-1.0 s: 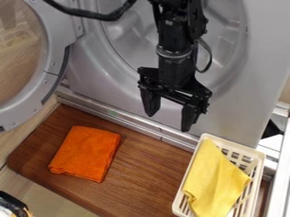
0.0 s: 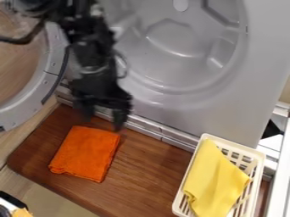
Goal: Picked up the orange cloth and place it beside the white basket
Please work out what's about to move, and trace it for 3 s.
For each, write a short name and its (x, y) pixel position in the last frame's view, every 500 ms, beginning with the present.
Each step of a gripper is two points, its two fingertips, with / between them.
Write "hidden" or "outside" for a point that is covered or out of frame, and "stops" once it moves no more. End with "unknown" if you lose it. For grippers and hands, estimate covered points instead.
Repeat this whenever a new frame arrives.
orange cloth: (86, 153) (86, 153) (86, 153) (89, 156) (106, 167) (134, 176) (142, 178)
black robot gripper: (86, 121)/(117, 131) (77, 128)/(106, 135) (74, 135)/(102, 140) (79, 142)/(106, 148) (98, 150)/(125, 159) (136, 157)/(161, 170) (150, 160)/(175, 176)

